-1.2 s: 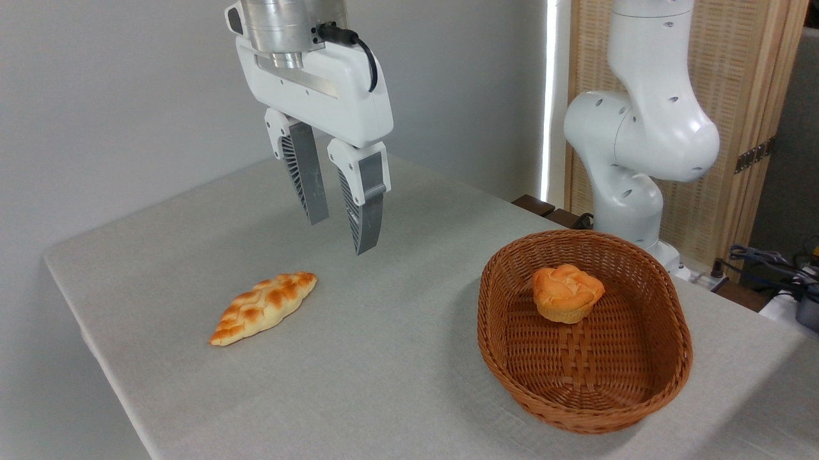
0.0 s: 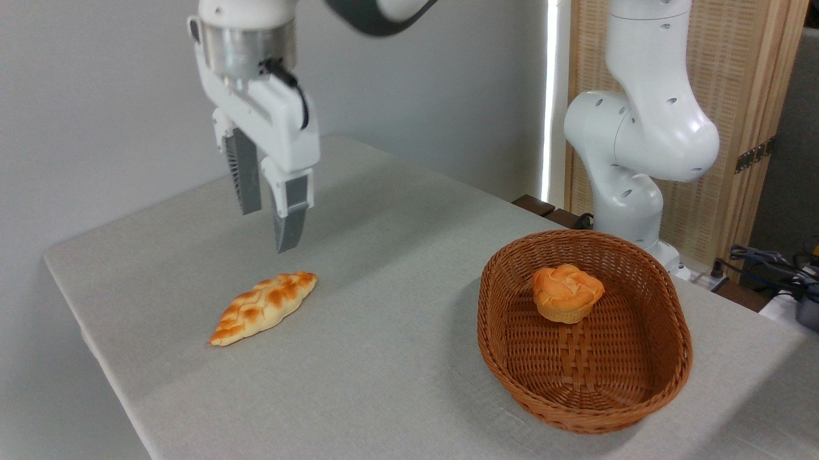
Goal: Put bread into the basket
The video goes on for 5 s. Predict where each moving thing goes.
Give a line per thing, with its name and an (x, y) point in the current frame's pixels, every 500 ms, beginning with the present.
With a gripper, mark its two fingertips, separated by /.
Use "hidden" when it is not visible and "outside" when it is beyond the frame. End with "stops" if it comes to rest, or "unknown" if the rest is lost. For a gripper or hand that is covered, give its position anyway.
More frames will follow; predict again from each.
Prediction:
long braided bread: (264, 307) (264, 307) (264, 307) (264, 307) (264, 308) (259, 303) (252, 294) (359, 264) (467, 279) (529, 297) (544, 309)
white gripper with gray fingers: (252, 212)/(287, 250) (242, 247)/(276, 280) (250, 263)/(284, 294) (251, 274)/(285, 303) (253, 285)/(286, 313) (252, 286)/(280, 309) (249, 282)/(268, 296) (356, 255)/(369, 269) (463, 273)/(472, 288) (525, 292)/(533, 310) (541, 301)/(554, 326)

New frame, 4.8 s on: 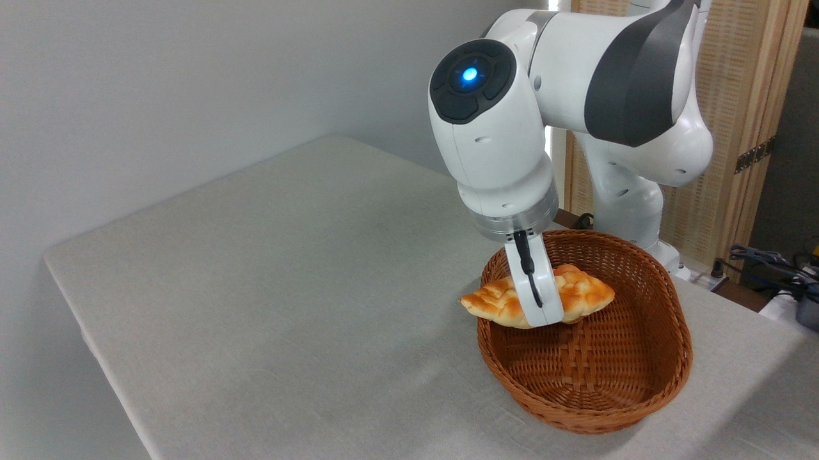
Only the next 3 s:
long braided bread: (536, 300) (555, 323) (555, 328) stops
white gripper with gray fingers: (532, 295)/(541, 314) (553, 310)/(572, 342) (488, 262)/(510, 304) (414, 220)/(441, 267) (321, 208)/(359, 243) (311, 215)/(350, 247) (308, 213)/(346, 244)

